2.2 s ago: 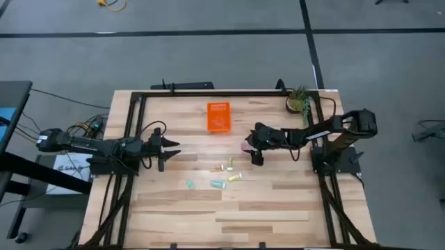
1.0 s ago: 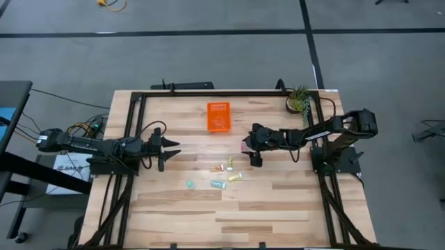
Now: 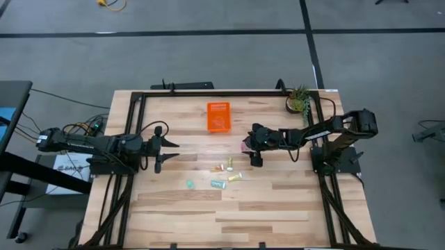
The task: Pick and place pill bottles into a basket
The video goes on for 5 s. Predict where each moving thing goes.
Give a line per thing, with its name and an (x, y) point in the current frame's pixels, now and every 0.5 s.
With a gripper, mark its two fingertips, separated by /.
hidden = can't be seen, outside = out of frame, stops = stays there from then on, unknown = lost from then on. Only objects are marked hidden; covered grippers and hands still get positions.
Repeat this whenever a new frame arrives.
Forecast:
pink pill bottle: (245, 147) (245, 147) (243, 140) (235, 126) (227, 114) (223, 115) (221, 120) stops
robot's right gripper: (242, 152)/(243, 142) (242, 150)/(242, 144) (240, 142)/(240, 138) (227, 129)/(227, 124) (227, 112)/(227, 108) (220, 115)/(220, 111) (220, 120)/(220, 116) stops

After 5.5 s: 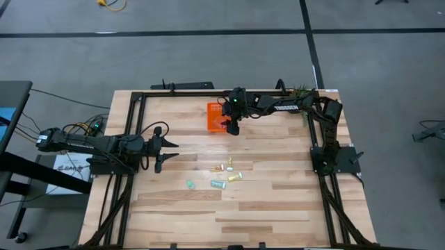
robot's left gripper: (179, 147)/(179, 154) (181, 152)/(181, 158) (183, 168)/(181, 174) (182, 166)/(181, 172) (182, 168)/(181, 175) (183, 171)/(181, 178) (183, 171)/(181, 178) (186, 174)/(185, 181) (190, 178)/(188, 184) (190, 179)/(187, 188) (193, 179)/(189, 189)
robot's right gripper: (221, 124)/(222, 116) (224, 120)/(224, 111) (231, 125)/(232, 117) (231, 125)/(232, 117) (232, 126)/(232, 117) (233, 127)/(234, 118) (238, 148)/(235, 140) (240, 153)/(235, 146) stops

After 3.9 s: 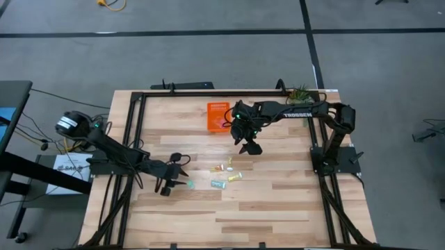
small teal pill bottle: (190, 184) (191, 184) (191, 185) (192, 184) (192, 185) (192, 185) (194, 179) (199, 166) (205, 153) (209, 137) (213, 118)
robot's left gripper: (189, 177)/(187, 184) (190, 178)/(188, 187) (192, 179)/(189, 189) (194, 177)/(191, 187) (194, 178)/(190, 188) (194, 178)/(190, 187) (193, 180)/(191, 187) (195, 178)/(193, 183) (207, 157)/(206, 162) (209, 126)/(208, 130) (212, 111)/(212, 115)
robot's right gripper: (240, 153)/(235, 146) (240, 153)/(236, 146) (239, 153)/(236, 146) (239, 153)/(236, 146) (239, 153)/(236, 146) (239, 153)/(236, 146) (239, 153)/(236, 146) (240, 153)/(236, 145) (241, 150)/(238, 142) (243, 143)/(240, 136) (240, 131)/(238, 123)

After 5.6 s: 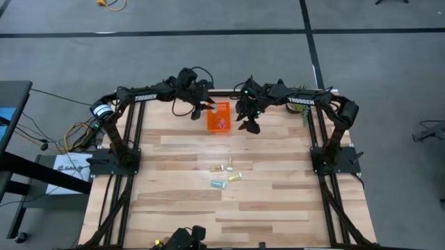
robot's left gripper: (215, 105)/(214, 109) (214, 104)/(213, 110) (212, 115)/(211, 120) (207, 140)/(205, 145) (201, 161)/(198, 166) (195, 167)/(193, 173) (197, 164)/(195, 170) stops
robot's right gripper: (238, 129)/(237, 122) (237, 131)/(236, 123) (236, 139)/(234, 131) (240, 151)/(236, 143) (237, 158)/(235, 150) (232, 166)/(232, 157) (245, 169)/(245, 159) (242, 175)/(239, 165) (238, 176)/(236, 166) (240, 176)/(238, 166) (239, 181)/(235, 172)

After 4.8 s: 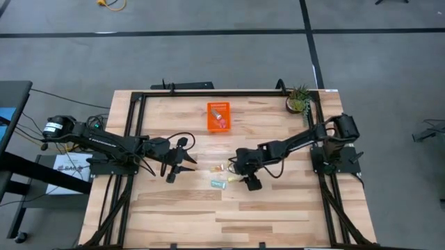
yellow pill bottle: (235, 178) (235, 177) (234, 177) (234, 177) (233, 177) (233, 175) (235, 173) hidden (218, 104) (219, 107) (220, 110)
robot's right gripper: (239, 181)/(236, 171) (239, 181)/(236, 173) (239, 177)/(237, 169) (239, 178)/(237, 171) (236, 180)/(234, 173) (236, 178)/(234, 172) (241, 176)/(240, 171) (227, 149)/(226, 144) (220, 110)/(221, 105) stops

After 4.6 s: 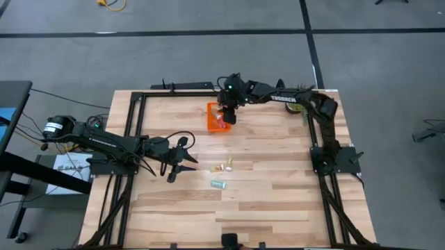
robot's left gripper: (198, 163)/(196, 170) (198, 163)/(196, 170) (198, 163)/(196, 170) (198, 163)/(196, 170) (198, 162)/(197, 168) (198, 162)/(197, 168) (199, 161)/(197, 168) (200, 162)/(198, 169) (201, 160)/(199, 167) (203, 162)/(202, 169) (210, 165)/(208, 171)
robot's right gripper: (218, 111)/(219, 107) (218, 110)/(219, 105) (219, 112)/(219, 106) (225, 115)/(225, 110) (235, 129)/(235, 124) (245, 145)/(244, 141) (252, 150)/(251, 145) (257, 157)/(256, 152) stops

